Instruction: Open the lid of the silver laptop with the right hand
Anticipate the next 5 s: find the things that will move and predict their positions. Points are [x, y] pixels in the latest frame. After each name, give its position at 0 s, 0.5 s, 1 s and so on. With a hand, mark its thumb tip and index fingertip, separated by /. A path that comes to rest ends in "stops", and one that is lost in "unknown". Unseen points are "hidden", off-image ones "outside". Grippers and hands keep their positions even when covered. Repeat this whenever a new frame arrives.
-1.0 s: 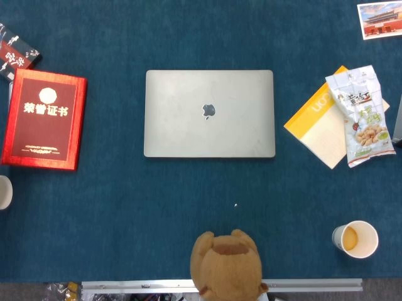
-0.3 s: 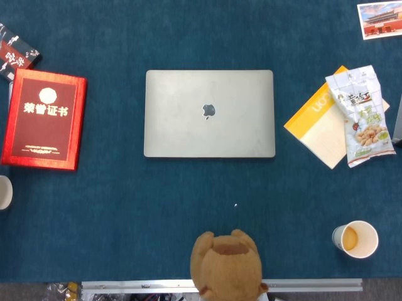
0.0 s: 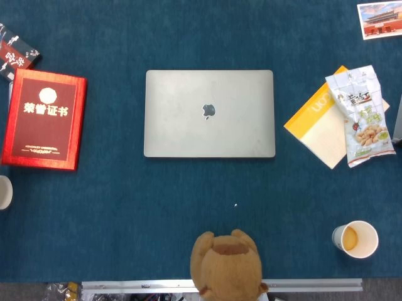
silver laptop: [209, 114] [209, 114] [209, 114] [209, 114] [209, 114] [208, 111] [206, 105] [204, 102] stops
left robot hand: outside [2, 154]/[1, 108] [2, 156]/[2, 109] [3, 157]/[4, 111] [2, 157]/[3, 111] [1, 157]/[1, 110] outside outside [55, 170]/[68, 139] [82, 173]/[100, 144] [118, 176]/[141, 146]
right robot hand: outside [303, 147]/[285, 78] [246, 157]/[214, 98] [226, 163]/[189, 112] [213, 161]/[174, 115] [205, 156]/[168, 112] [198, 148]/[166, 112] [195, 139]/[164, 105] [195, 127]/[163, 90] [195, 118]/[163, 81] [195, 116]/[163, 79]

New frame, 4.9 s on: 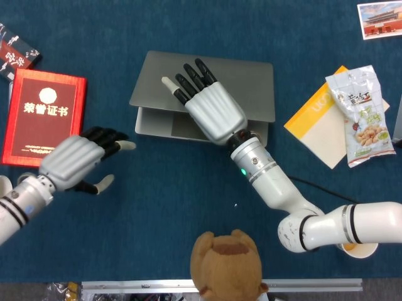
silver laptop: [204, 99] [204, 99] [205, 99] [205, 98] [205, 92] [207, 78] [209, 71] stops
left robot hand: [112, 177]/[134, 146] [135, 174]/[157, 144] [140, 170]/[161, 141] [143, 167]/[163, 139] [144, 167]/[164, 139] [143, 167]/[164, 139] [141, 167]/[162, 139] [125, 149]/[143, 116] [74, 127]/[84, 87] outside outside
right robot hand: [195, 116]/[163, 79] [195, 116]/[163, 80] [199, 111]/[166, 73] [210, 94]/[176, 56] [236, 56]/[211, 17] [260, 27]/[246, 0] [271, 16]/[260, 0] [274, 23]/[267, 0] [367, 48]/[370, 0] outside outside

